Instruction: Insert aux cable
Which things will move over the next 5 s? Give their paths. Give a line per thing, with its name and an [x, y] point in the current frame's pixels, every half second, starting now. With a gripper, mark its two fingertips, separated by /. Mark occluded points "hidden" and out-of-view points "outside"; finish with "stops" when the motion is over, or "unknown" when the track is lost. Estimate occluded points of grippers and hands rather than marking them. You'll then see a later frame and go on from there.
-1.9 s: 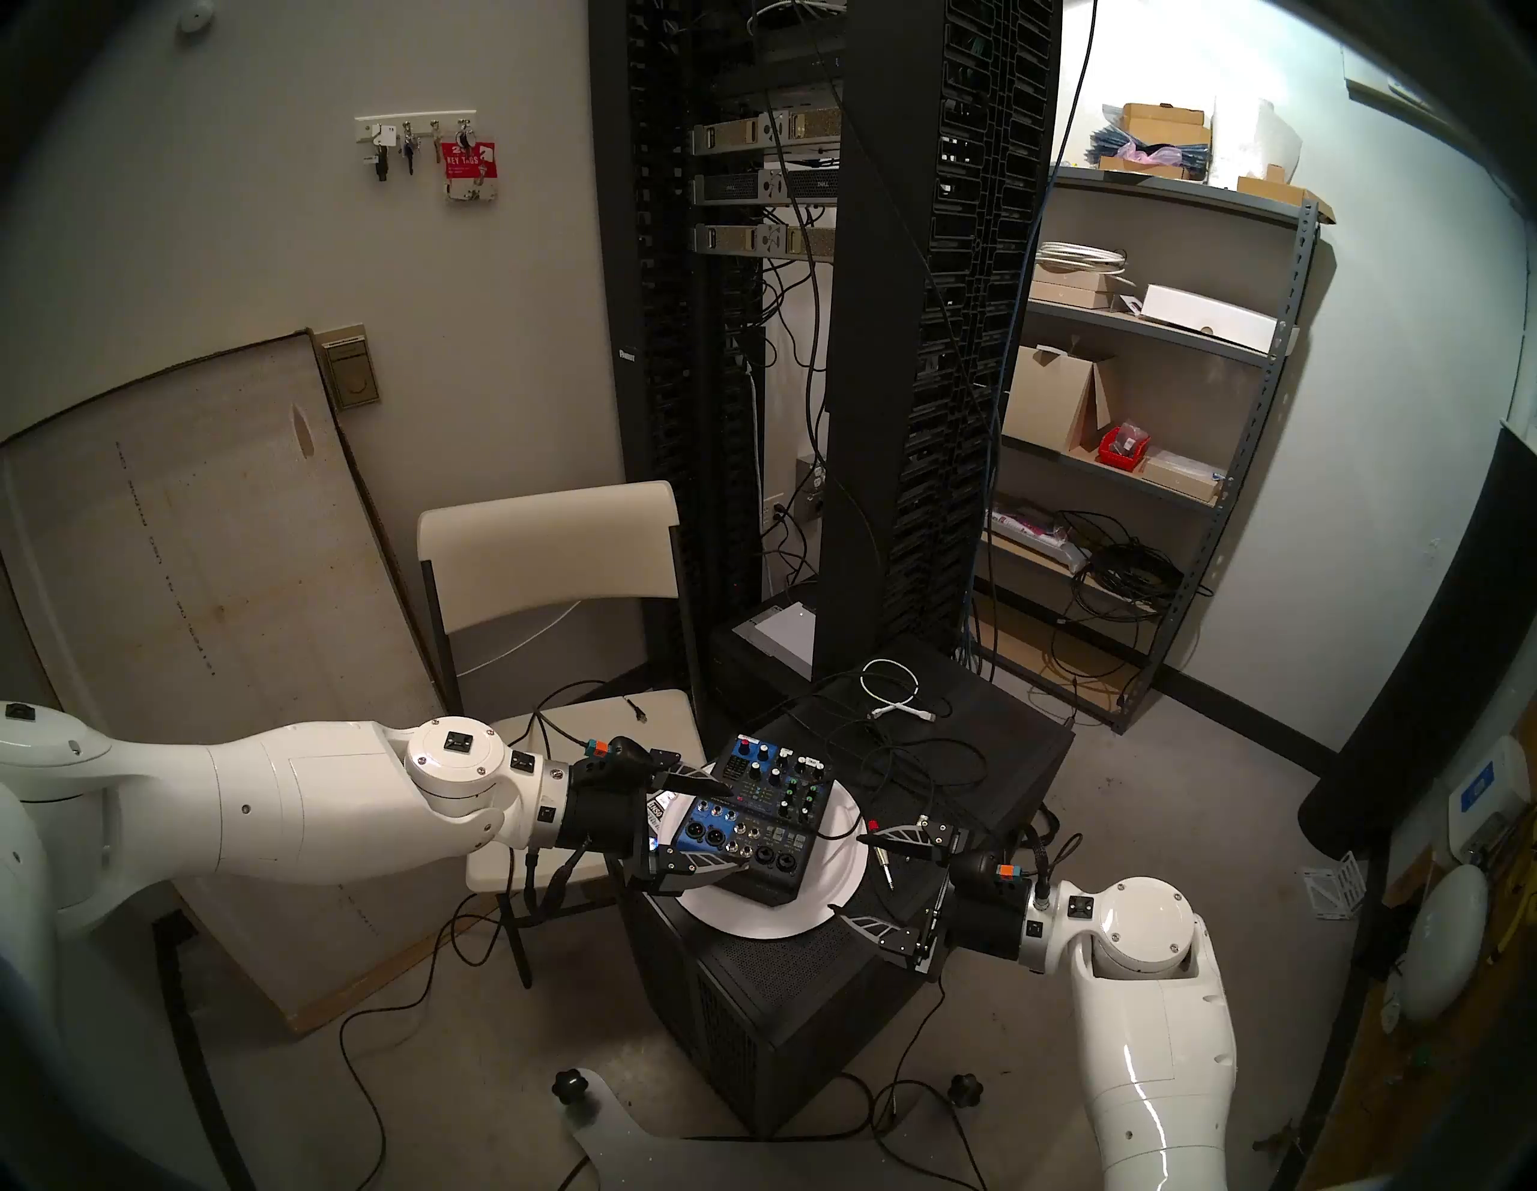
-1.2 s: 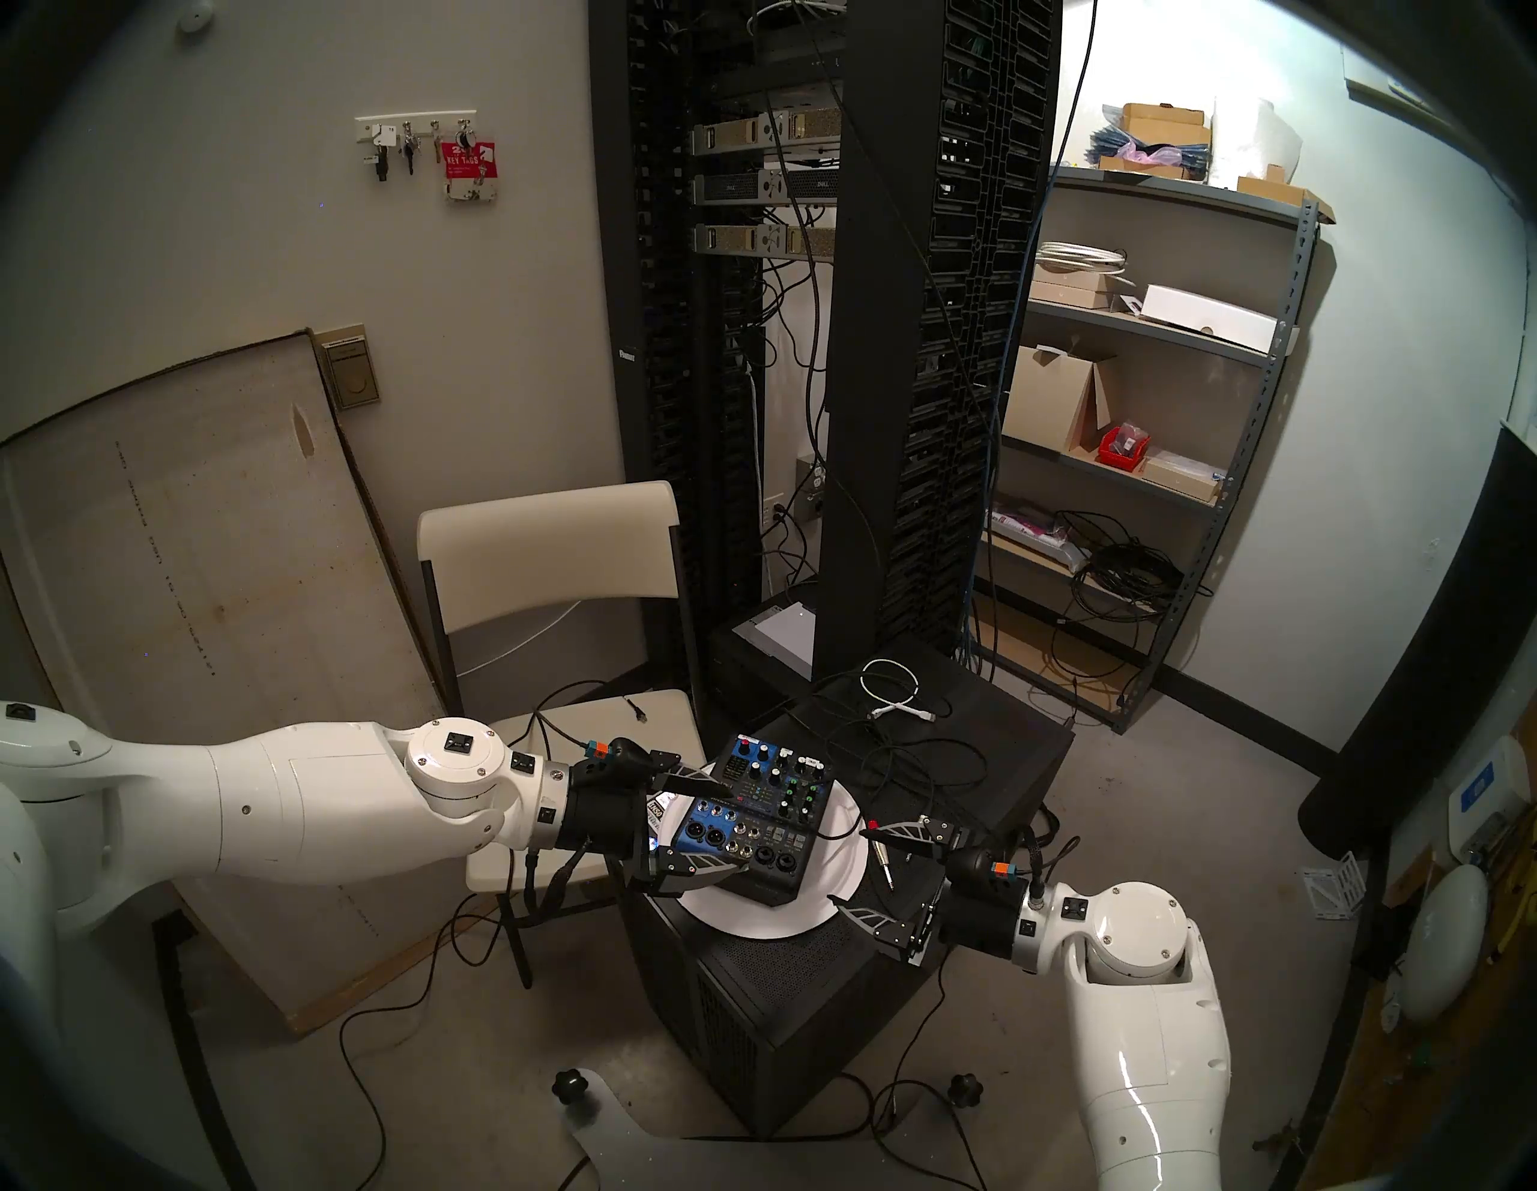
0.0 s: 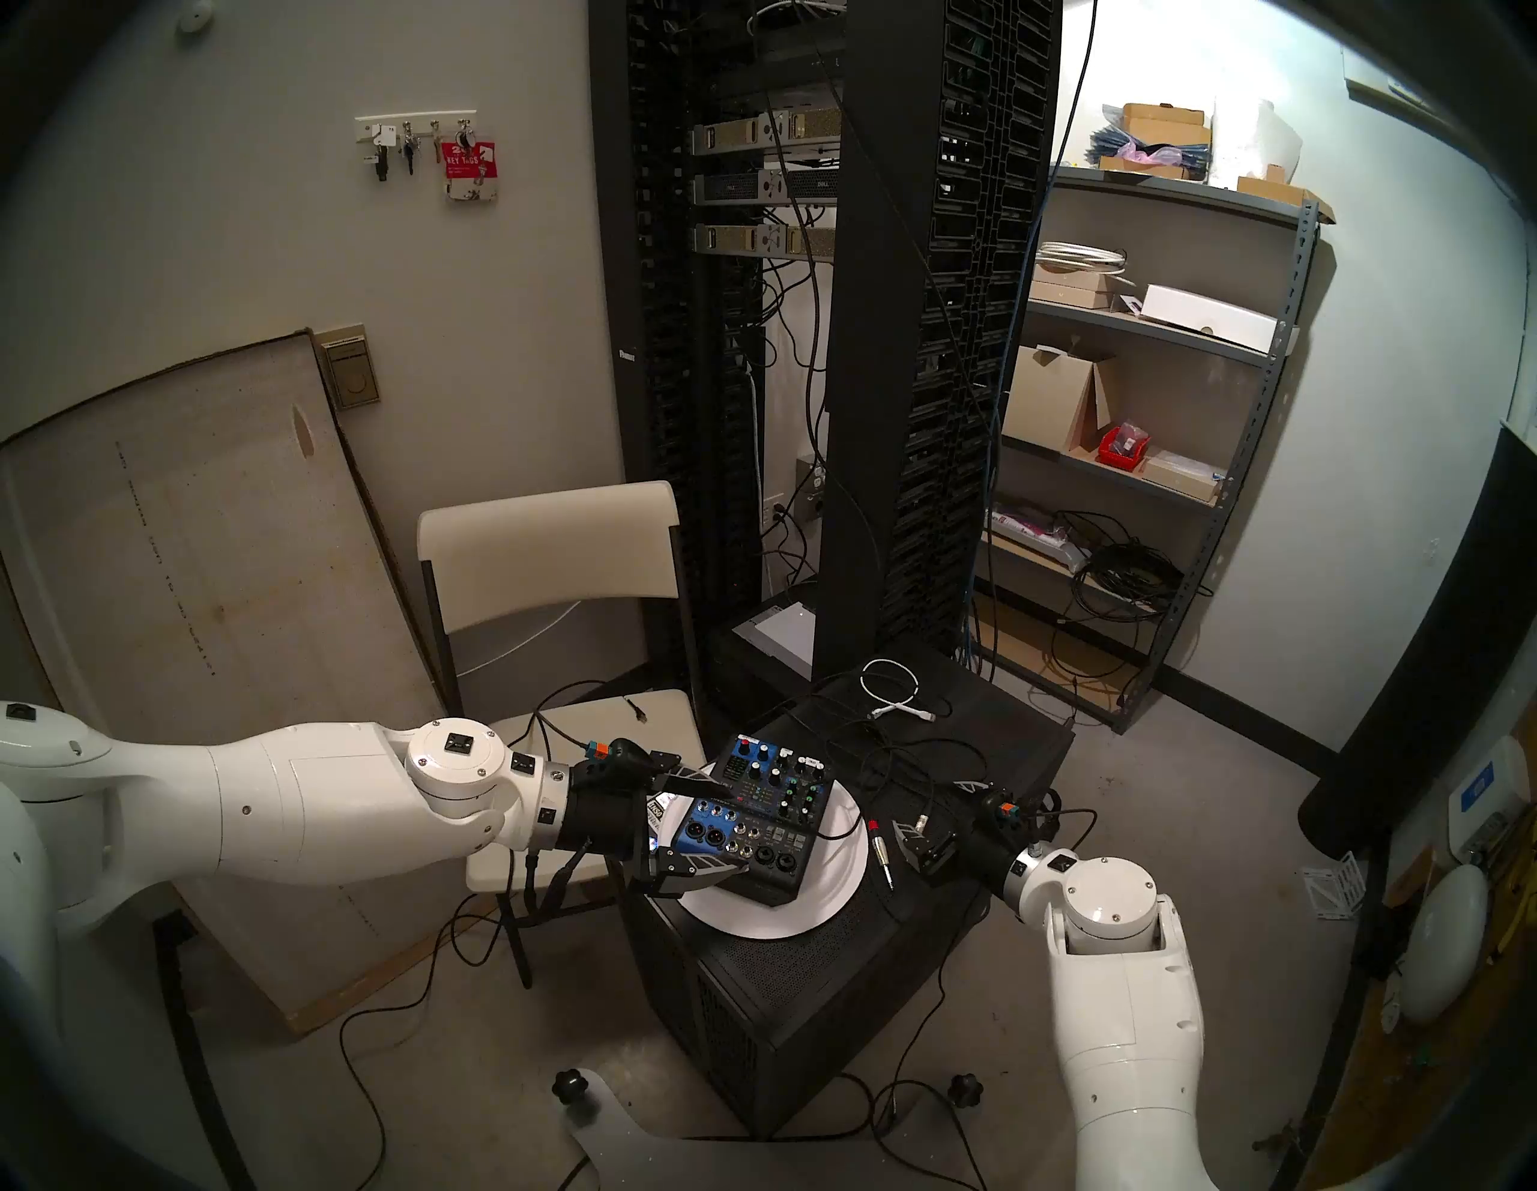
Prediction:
robot's right gripper: [940, 783]/[892, 813] [945, 786]/[897, 815] [950, 799]/[906, 825] [939, 799]/[898, 823] [933, 803]/[911, 817] [948, 819]/[922, 840] [948, 802]/[906, 835] [934, 802]/[900, 827] [936, 797]/[910, 817] [941, 789]/[937, 792] [932, 768]/[928, 771]

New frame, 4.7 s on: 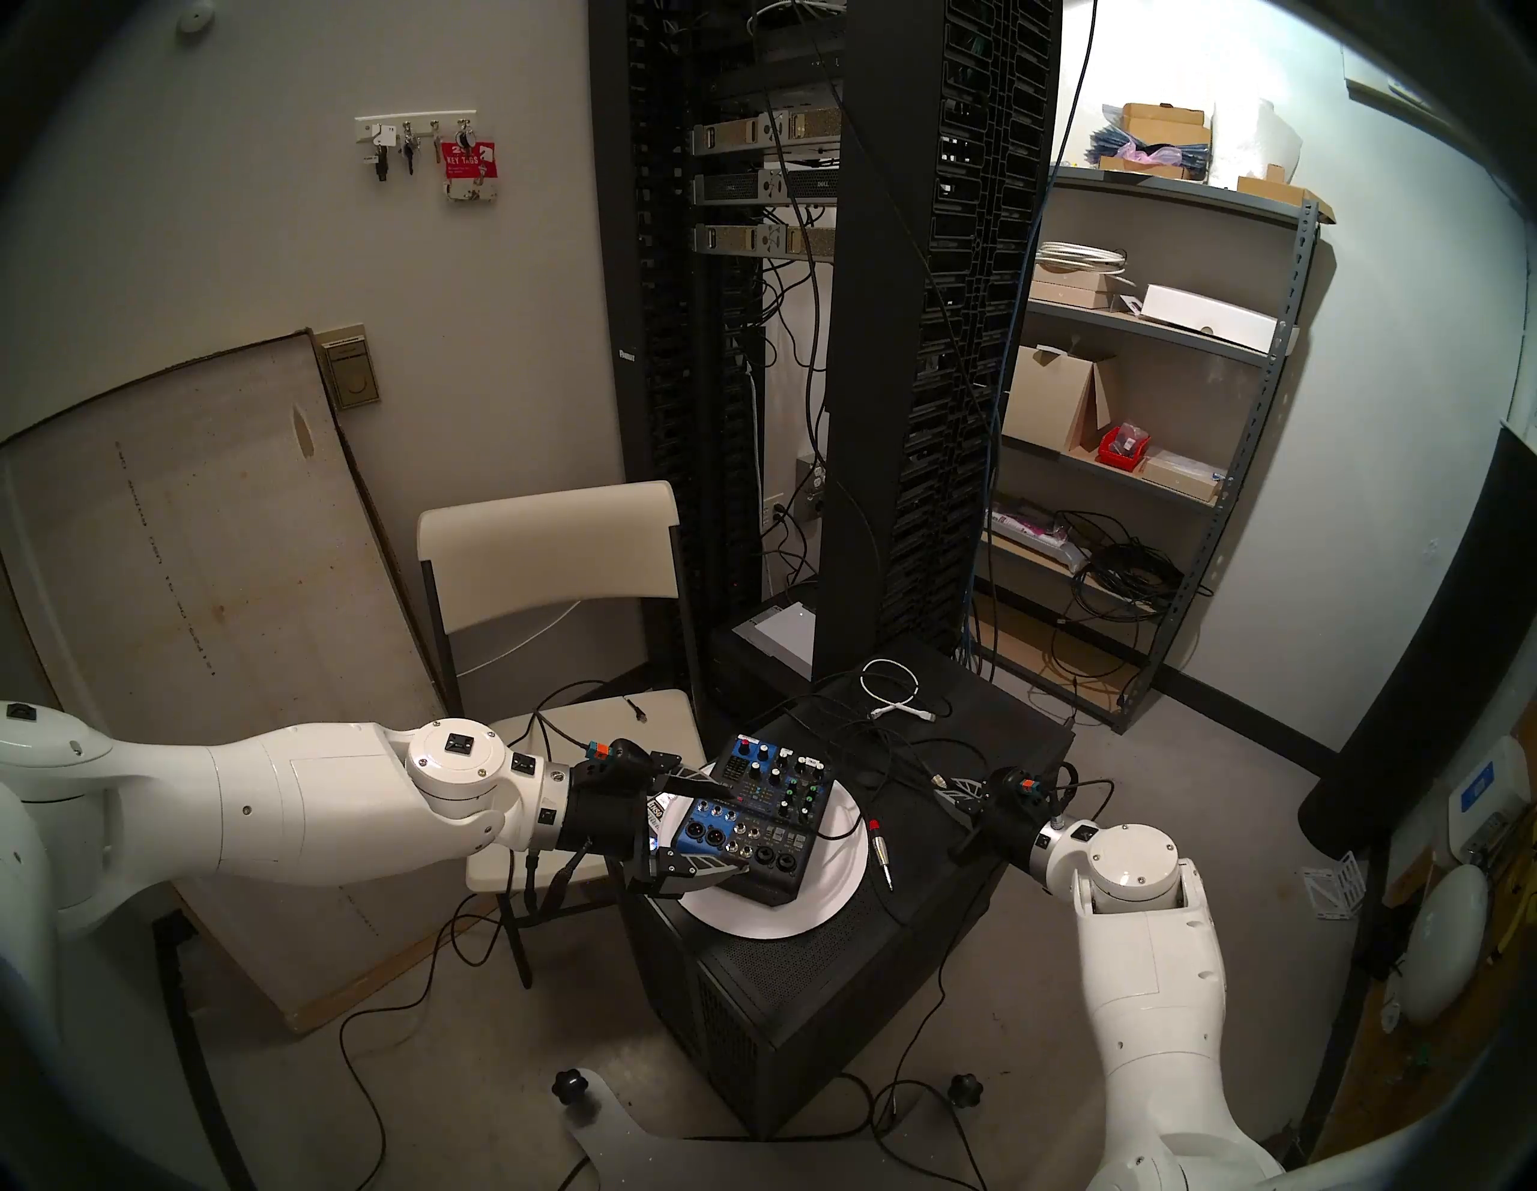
robot's left gripper: [729, 795]/[743, 857] [729, 795]/[743, 857] [731, 786]/[746, 848] [778, 770]/[788, 837] [805, 777]/[813, 842] [808, 779]/[818, 835] [812, 768]/[823, 819] [824, 779]/[831, 822] [832, 780]/[839, 818] [834, 786]/[837, 802] [837, 794]/[839, 809]
robot's right gripper: [937, 781]/[934, 784] [924, 761]/[921, 764] [884, 796]/[881, 799] [869, 812]/[865, 815] [858, 809]/[855, 812] [852, 805]/[848, 809] [845, 815]/[842, 817] [847, 812]/[844, 815] [844, 815]/[840, 817] [841, 817]/[838, 819] [824, 821]/[820, 824]

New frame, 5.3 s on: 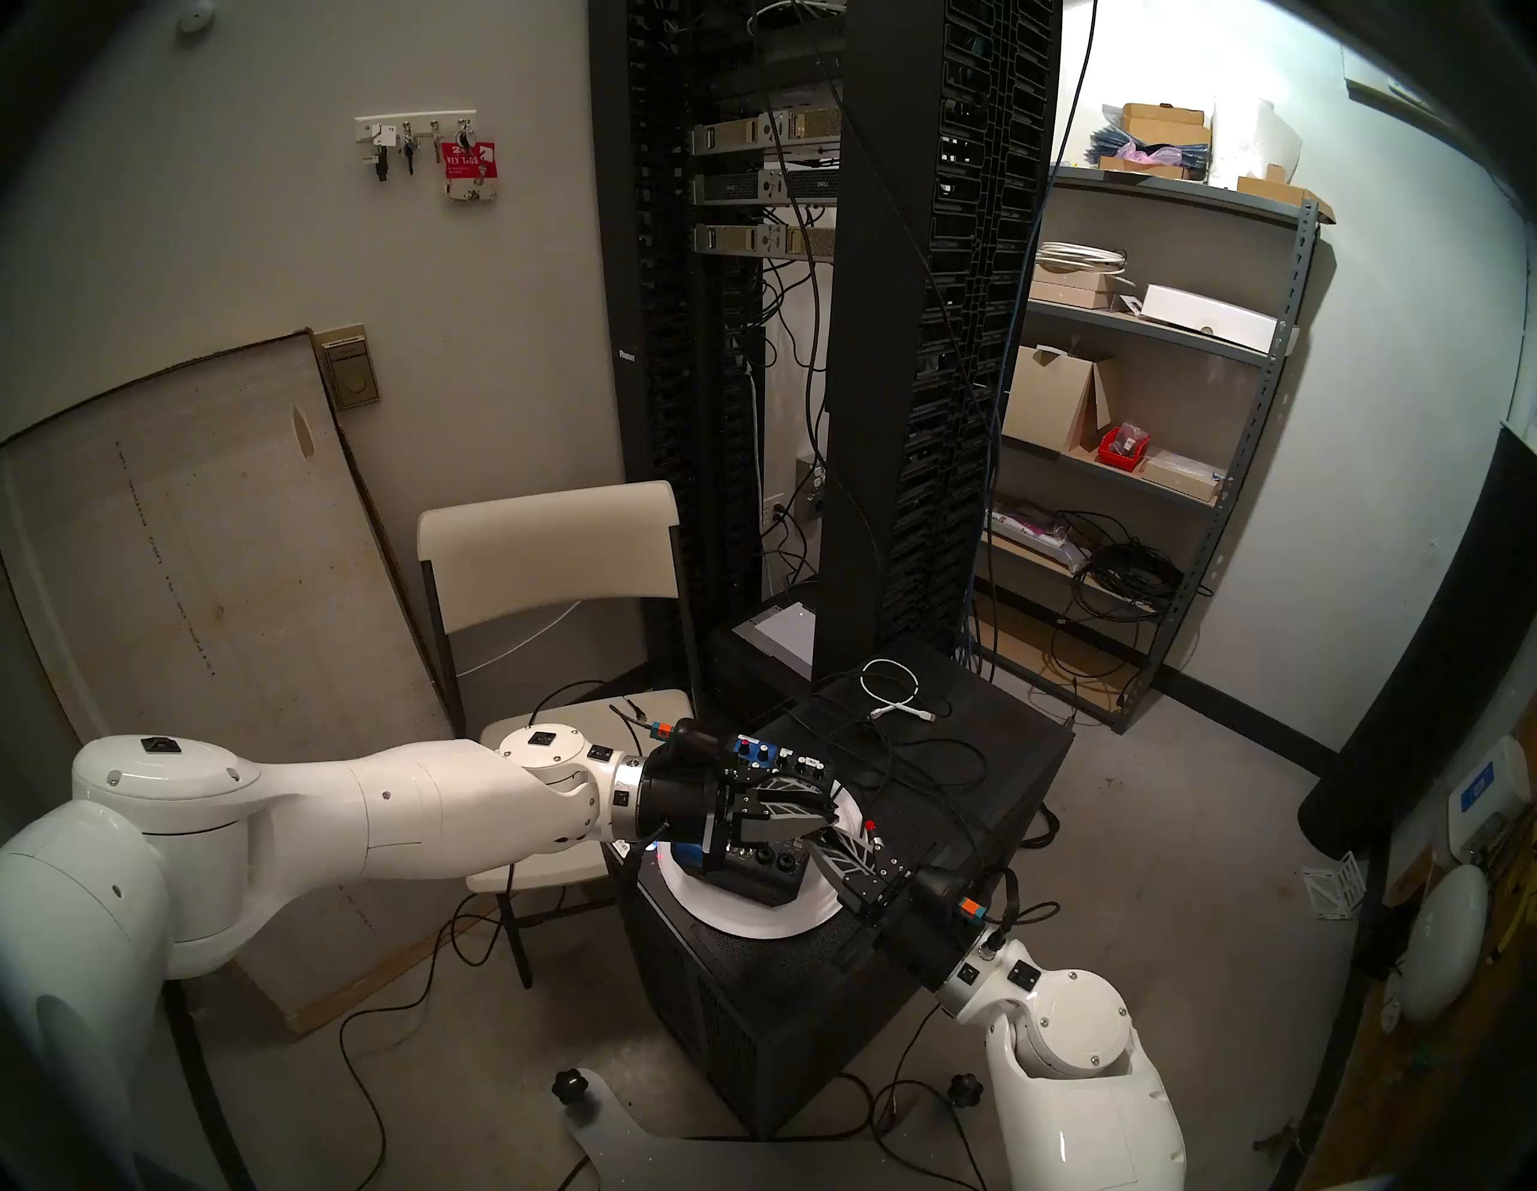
robot's left gripper: [830, 800]/[831, 815] [807, 811]/[809, 825] [807, 813]/[809, 823] [811, 811]/[813, 821] [809, 807]/[813, 833] [797, 804]/[803, 838] [796, 807]/[802, 841] [800, 808]/[806, 842] [802, 818]/[805, 842] [804, 818]/[808, 839] [811, 827]/[811, 831]

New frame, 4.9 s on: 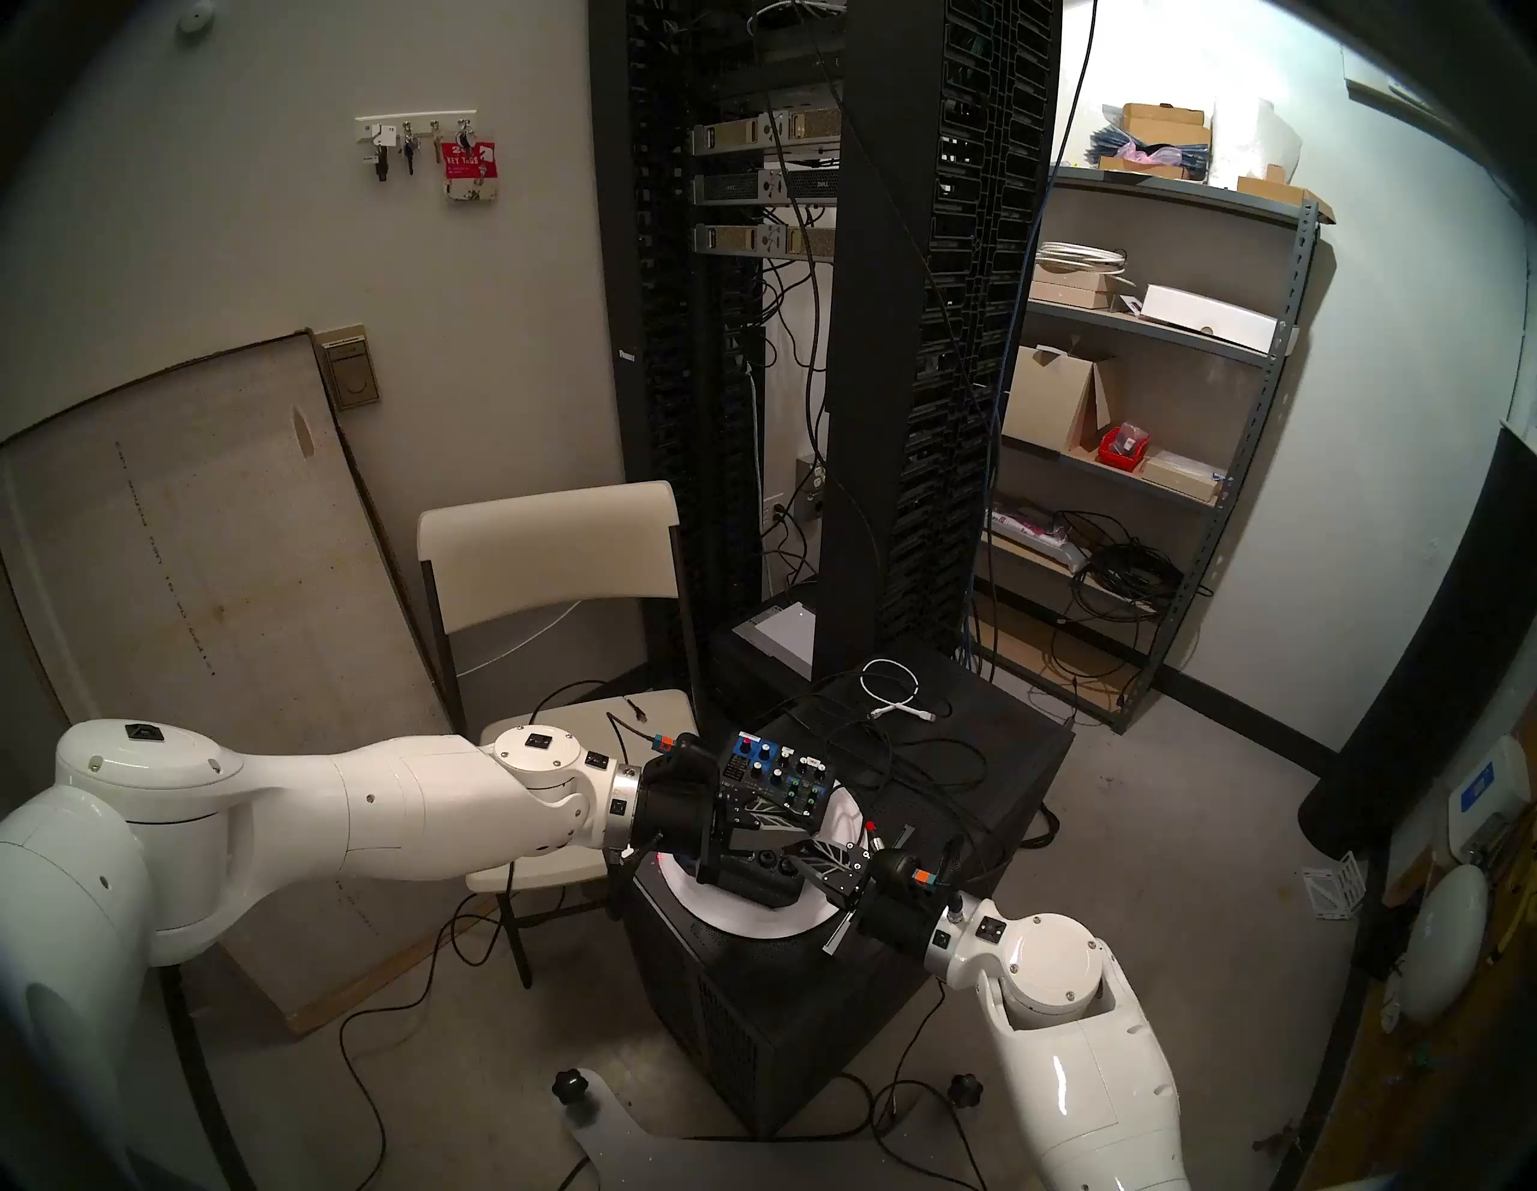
robot's left gripper: [809, 821]/[811, 832] [813, 835]/[813, 838] [809, 840]/[810, 844] [802, 845]/[803, 848] [799, 848]/[800, 852] [797, 853]/[798, 856] [797, 858]/[797, 861] [795, 856]/[796, 860] [790, 855]/[793, 870] [758, 880]/[766, 916] [750, 873]/[757, 917]

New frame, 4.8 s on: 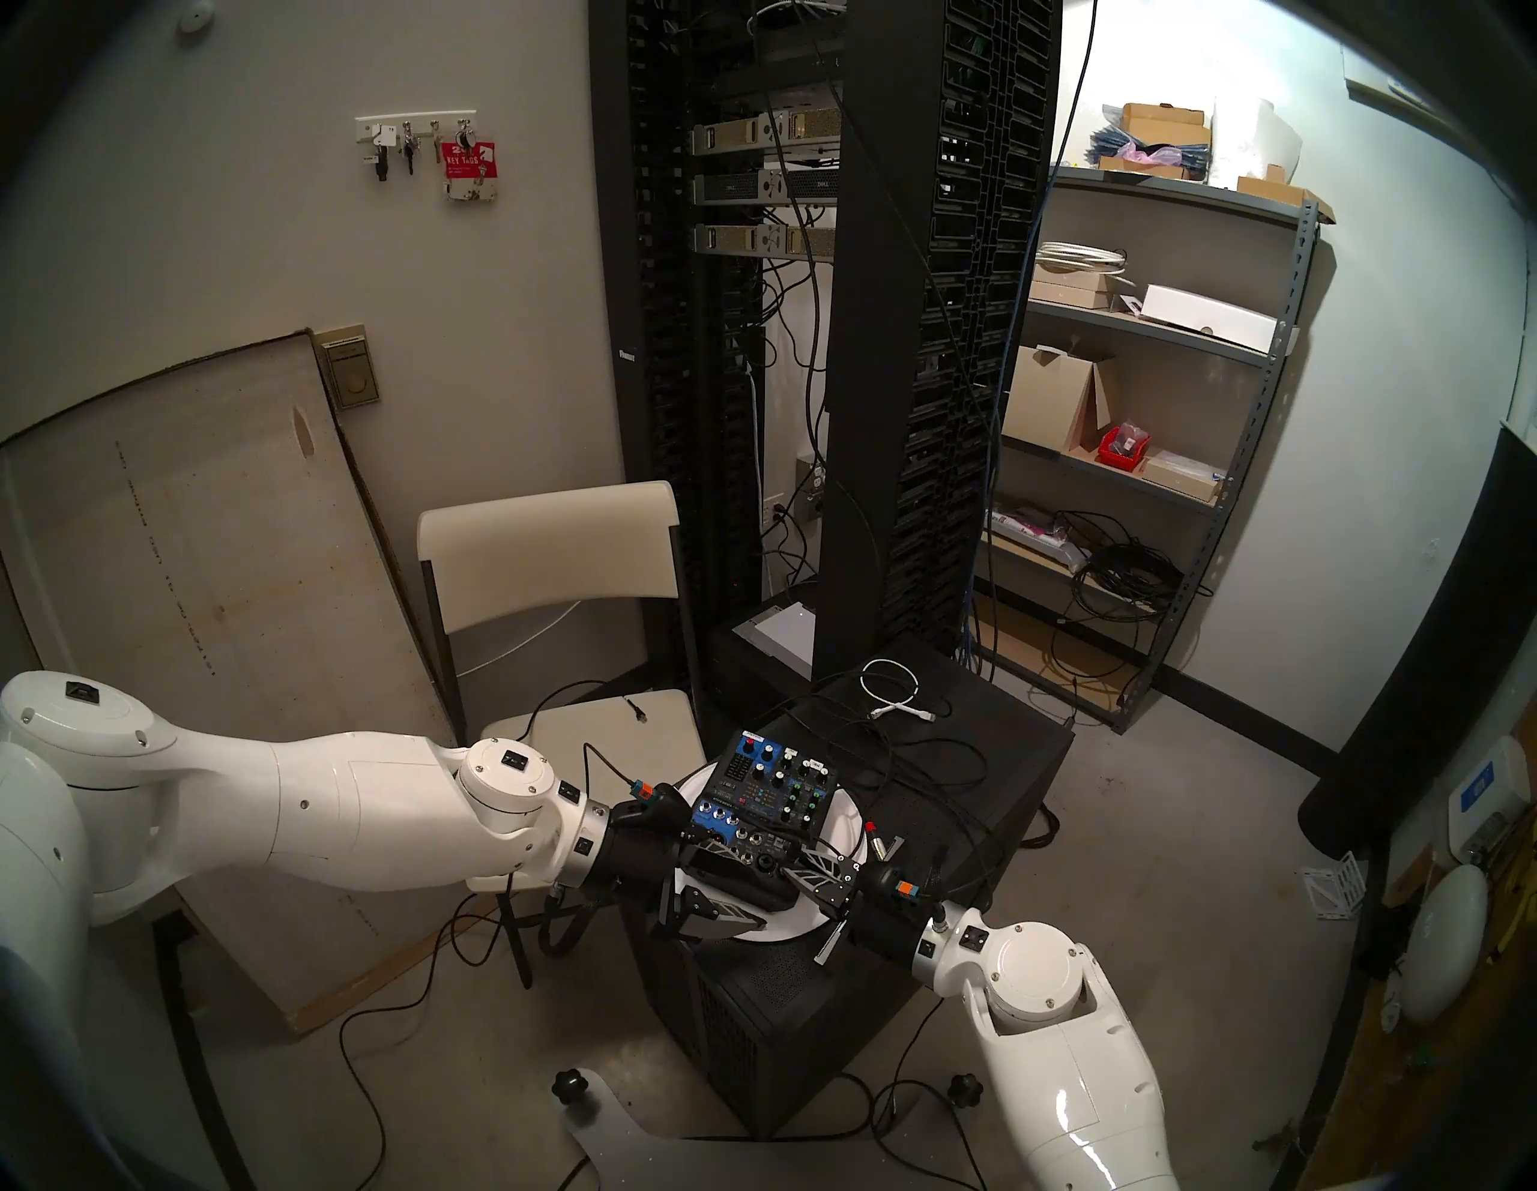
robot's left gripper: [753, 875]/[761, 917] [735, 866]/[741, 915] [695, 823]/[702, 876] [694, 780]/[703, 835] [696, 777]/[706, 830] [698, 782]/[708, 839] [698, 782]/[709, 842] [686, 764]/[699, 828] [676, 752]/[689, 815] stops
robot's right gripper: [786, 855]/[784, 857] [786, 854]/[784, 857] [785, 853]/[783, 855] [785, 851]/[783, 854] [785, 852]/[783, 854] [798, 841]/[784, 858] [834, 814]/[790, 866] [900, 765]/[852, 811] [929, 744]/[879, 786] stops

